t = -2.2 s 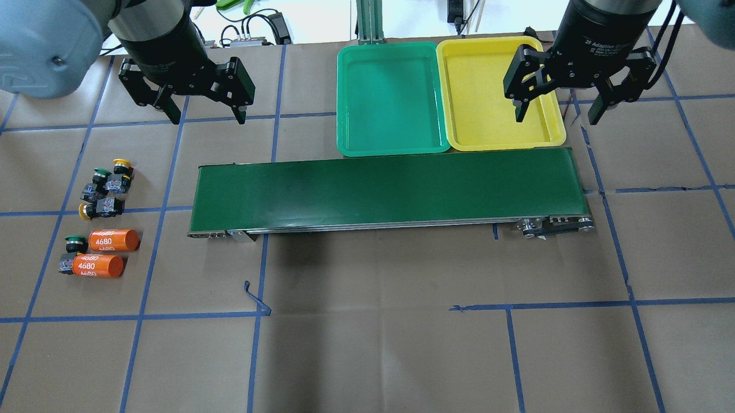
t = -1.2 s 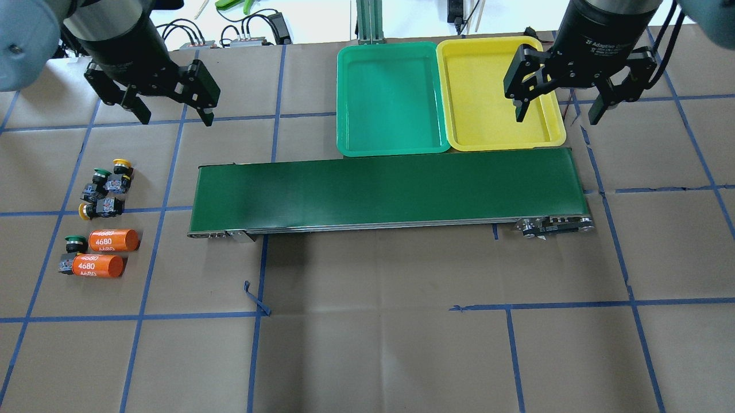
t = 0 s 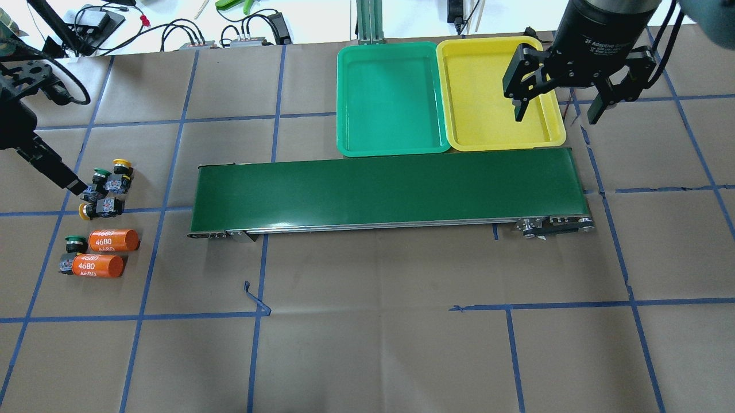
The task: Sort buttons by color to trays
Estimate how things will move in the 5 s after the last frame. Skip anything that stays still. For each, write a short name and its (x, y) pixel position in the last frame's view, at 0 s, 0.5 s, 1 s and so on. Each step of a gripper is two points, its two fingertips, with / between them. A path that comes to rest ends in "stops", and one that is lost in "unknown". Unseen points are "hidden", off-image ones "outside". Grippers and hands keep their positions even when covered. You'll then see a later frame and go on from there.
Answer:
orange cylinder marked 4680: (114, 240) (114, 240) (114, 240) (113, 240) (112, 244) (109, 248) (109, 248) (112, 231) (152, 201) (210, 187) (244, 189)
orange cylinder marked 4680: (98, 266) (98, 266) (98, 266) (98, 266) (97, 268) (94, 276) (90, 288) stops
robot's left gripper: (57, 164)/(83, 189) (76, 176)/(86, 211) (109, 190)/(108, 224) (128, 208)/(123, 240) (131, 220)/(125, 251) (124, 228)/(118, 259) (122, 236)/(118, 258) (121, 230)/(118, 248) (165, 184)/(160, 202) (229, 180)/(227, 198) (251, 180)/(250, 198)
robot's right gripper: (520, 116)/(587, 120) (521, 117)/(587, 120) (520, 117)/(587, 120) (520, 117)/(587, 120) (520, 117)/(586, 119) (522, 129)/(579, 111) (523, 149)/(561, 116) (525, 182)/(532, 138) (521, 189)/(519, 144) (521, 185)/(506, 139) (522, 186)/(505, 140)

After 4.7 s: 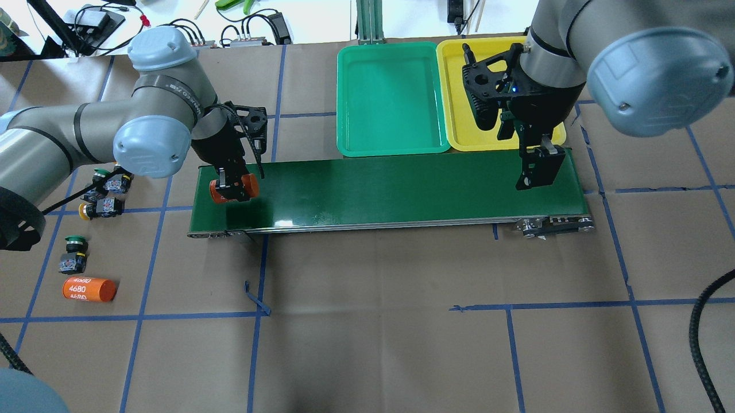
orange cylinder marked 4680: (233, 188) (254, 190) (277, 190) (301, 189) (325, 188) (349, 187) (373, 185) (397, 184) (421, 183) (446, 182) (471, 181)
orange cylinder marked 4680: (90, 289) (90, 289) (90, 289) (90, 289) (90, 289) (90, 289) (90, 289) (90, 285) (92, 277) (130, 247) (173, 214)
robot's left gripper: (245, 180)/(244, 199) (248, 174)/(246, 200) (196, 170)/(192, 205) (134, 205)/(123, 241) (100, 243)/(84, 280) (92, 260)/(74, 298) (90, 268)/(70, 305) (99, 273)/(79, 306) (99, 273)/(88, 293) (115, 231)/(106, 251) (155, 175)/(147, 194)

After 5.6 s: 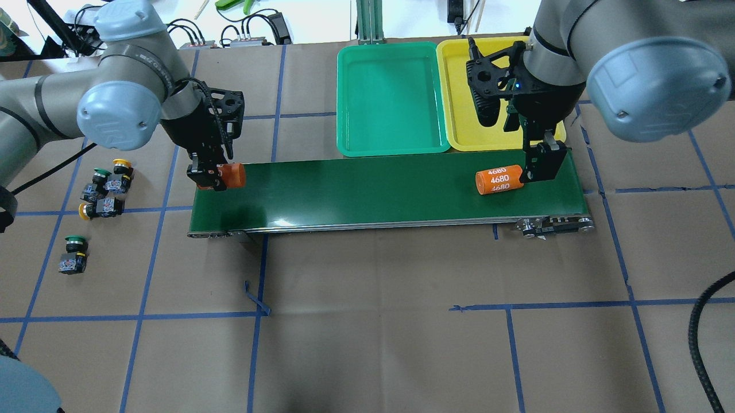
orange cylinder marked 4680: (500, 180) (524, 179) (549, 177) (580, 178) (615, 179) (619, 176) stops
orange cylinder marked 4680: (220, 177) (245, 182) (270, 186) (294, 187) (317, 186) (340, 185) (364, 184) (387, 183) (411, 181) (435, 181) (459, 180)
green push button: (72, 255) (72, 255) (72, 255) (72, 255) (72, 255) (72, 255) (72, 255) (72, 253) (77, 216) (146, 181) (201, 179)
robot's left gripper: (222, 170)/(219, 188) (246, 178)/(244, 199) (215, 157)/(216, 192) (123, 159)/(138, 188) (56, 204)/(82, 220) (49, 241)/(79, 249) (61, 253)/(89, 258) (71, 256)/(84, 259) (71, 219)/(83, 224) (149, 181)/(155, 193) (205, 179)/(203, 194)
robot's right gripper: (525, 179)/(510, 132) (519, 176)/(507, 129) (511, 175)/(499, 128) (498, 178)/(490, 131) (484, 183)/(476, 136) stops

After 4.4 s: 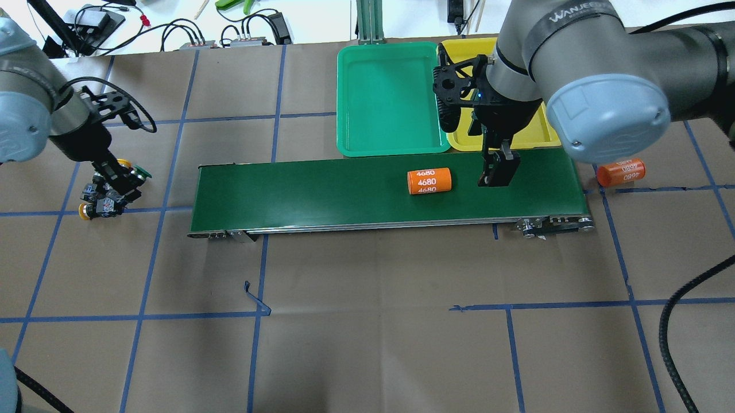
orange cylinder marked 4680: (430, 181) (453, 180) (477, 179) (502, 177) (527, 176) (554, 175) (582, 175) (617, 193) (631, 219) (636, 242) (637, 254)
green push button: (131, 182) (196, 178) (218, 182) (226, 188) (253, 189) (277, 188) (301, 187) (326, 186) (350, 185) (373, 185) (397, 185)
robot's left gripper: (128, 187)/(136, 198) (196, 178)/(195, 193) (225, 182)/(221, 197) (230, 186)/(227, 202) (187, 169)/(184, 205) (123, 167)/(129, 200) (99, 181)/(112, 209) (106, 195)/(114, 223) (102, 200)/(109, 228) (106, 208)/(110, 227) (110, 213)/(113, 226)
robot's right gripper: (483, 182)/(475, 136) (483, 182)/(475, 135) (483, 180)/(475, 134) (483, 180)/(475, 133) (483, 180)/(475, 134) (483, 180)/(475, 134) (482, 180)/(477, 133) (467, 177)/(463, 131) (435, 176)/(434, 132) (400, 181)/(399, 140) (396, 192)/(392, 154)

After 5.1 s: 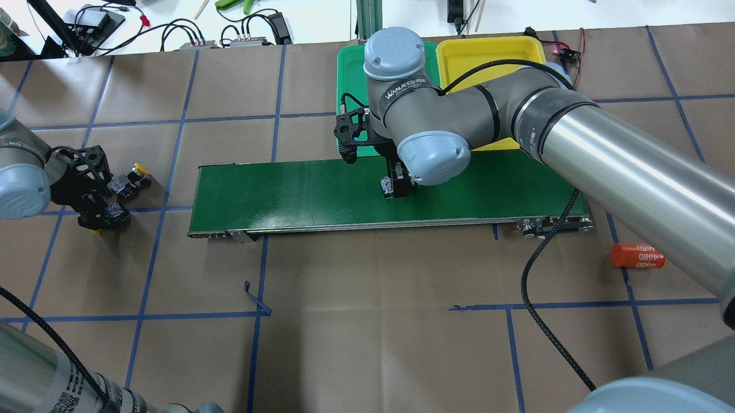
green push button: (400, 185) (423, 182) (447, 181) (453, 156) (458, 129) (428, 121) (401, 128) (396, 133) stops
yellow push button: (107, 216) (123, 201) (182, 181) (217, 189) (250, 197) (278, 200) (302, 199) (327, 197) (350, 196) (374, 195) (399, 194)
robot's left gripper: (110, 213)/(113, 226) (116, 195)/(119, 209) (186, 177)/(184, 193) (239, 187)/(234, 203) (238, 179)/(231, 206) (184, 160)/(182, 196) (137, 163)/(147, 195) (123, 175)/(139, 200) (119, 169)/(137, 194) (114, 152)/(133, 177) (125, 164)/(141, 187)
robot's right gripper: (399, 193)/(393, 155) (426, 197)/(418, 163) (453, 191)/(449, 174) (484, 179)/(479, 164) (482, 139)/(477, 122) (427, 127)/(425, 110) (401, 124)/(400, 105) (426, 129)/(423, 90) (457, 161)/(452, 120) (431, 186)/(429, 145) (407, 201)/(407, 162)

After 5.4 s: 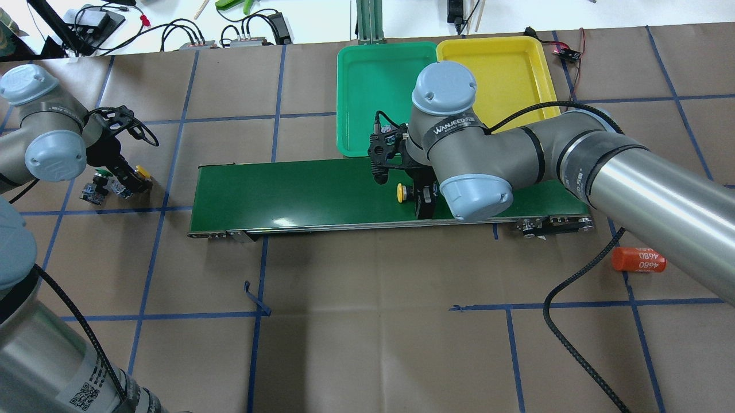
yellow push button: (418, 194) (441, 192) (465, 176) (489, 153) (504, 120) (501, 113) (497, 121) (495, 125) (495, 125) hidden hidden
yellow push button: (131, 182) (126, 177) (156, 170) (192, 171) (233, 185) (256, 184) (279, 183) (302, 182) (326, 181) (348, 180) (366, 179)
robot's left gripper: (132, 174)/(143, 189) (133, 173)/(139, 181) (155, 159)/(158, 170) (199, 167)/(198, 180) (231, 175)/(227, 197) (189, 158)/(189, 192) (123, 160)/(137, 189) (107, 167)/(131, 183) (80, 161)/(108, 175) (76, 179)/(102, 190) (85, 192)/(100, 198)
robot's right gripper: (420, 211)/(416, 172) (443, 201)/(441, 175) (465, 191)/(462, 174) (493, 159)/(491, 140) (507, 120)/(504, 102) (501, 118)/(497, 101) (509, 113)/(502, 78) (517, 125)/(511, 88) (493, 163)/(491, 124) (463, 174)/(462, 134) (427, 188)/(428, 148)

